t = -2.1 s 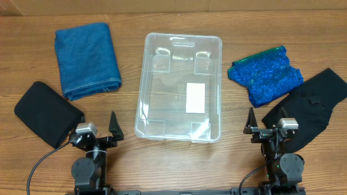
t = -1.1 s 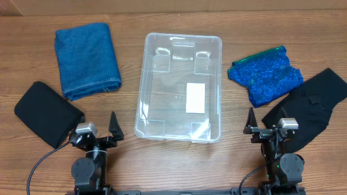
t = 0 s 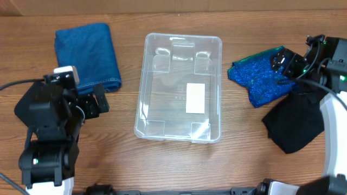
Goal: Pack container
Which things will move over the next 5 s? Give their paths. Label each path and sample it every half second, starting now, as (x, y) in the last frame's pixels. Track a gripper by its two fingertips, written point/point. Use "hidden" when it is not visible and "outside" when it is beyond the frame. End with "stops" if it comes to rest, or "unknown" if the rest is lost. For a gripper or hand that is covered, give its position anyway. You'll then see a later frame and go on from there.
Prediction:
sparkly blue-green cloth: (265, 75) (265, 75) (261, 73) (226, 77) (186, 83) (180, 86) (184, 88) (184, 88) (184, 88) (186, 88) (189, 88)
folded black cloth: (298, 120) (298, 120) (298, 120) (298, 120) (298, 120) (298, 120) (298, 120) (271, 108) (214, 84) (178, 115) (178, 115)
right gripper: (274, 61)/(281, 82) (266, 81)/(278, 98) (268, 85)/(274, 92) (235, 79)/(240, 86) (195, 71)/(201, 81) (256, 66)/(263, 90) (304, 93)/(311, 123) (275, 109)/(282, 131) (225, 82)/(231, 95) (179, 80)/(188, 98) (255, 67)/(266, 93)

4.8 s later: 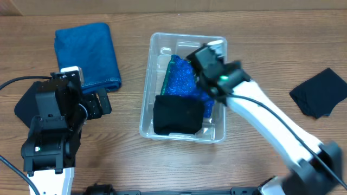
small black cloth: (320, 93) (320, 93) (265, 84) (211, 75) (170, 76) stops
rectangular folded black cloth: (49, 114) (49, 114) (49, 114) (49, 114) (49, 114) (49, 114) (49, 114) (73, 84) (132, 81) (198, 105) (198, 105)
left gripper: (59, 89)/(102, 88) (59, 89)/(102, 88) (59, 90)/(102, 89) (59, 91)/(102, 90) (60, 91)/(102, 90) (49, 93)/(91, 90) (23, 122)/(36, 132) (46, 94)/(61, 108) (113, 89)/(125, 99) (189, 107)/(197, 106) (185, 105)/(192, 100)
right gripper: (190, 58)/(201, 84) (329, 77)/(342, 103) (273, 70)/(282, 91) (218, 63)/(222, 78) (170, 61)/(172, 76) (232, 28)/(273, 28) (263, 39)/(296, 45) stops

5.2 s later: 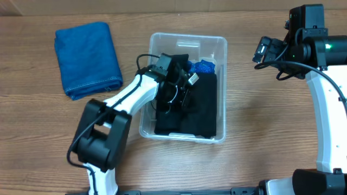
folded blue jeans: (87, 61) (91, 59) (94, 58) (109, 57) (172, 60) (191, 89) (185, 93) (182, 95) (179, 97) stops
left gripper: (183, 105)/(190, 97) (145, 90)/(151, 86) (108, 75)/(113, 75) (92, 62)/(97, 65) (163, 55)/(169, 62) (194, 75)/(191, 90) (161, 68)/(166, 83) (115, 53)/(137, 61) (70, 38)/(108, 38) (55, 97)/(100, 95) (61, 139)/(106, 137)
right gripper: (262, 39)/(296, 45) (262, 40)/(295, 46) (262, 41)/(295, 47) (262, 42)/(295, 48) (262, 43)/(295, 49) (262, 44)/(295, 50) (262, 40)/(296, 45) (261, 32)/(298, 36) (261, 24)/(300, 28) (269, 86)/(309, 86) (268, 120)/(306, 119)

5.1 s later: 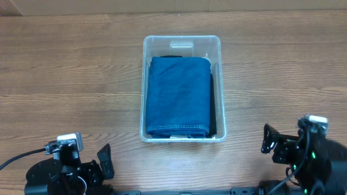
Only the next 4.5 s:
left gripper: (62, 145)/(108, 144) (62, 145)/(108, 144) (75, 132)/(114, 132) (87, 119)/(121, 119) (92, 113)/(123, 114) stops
right gripper: (267, 124)/(305, 123) (251, 108)/(280, 109) stops

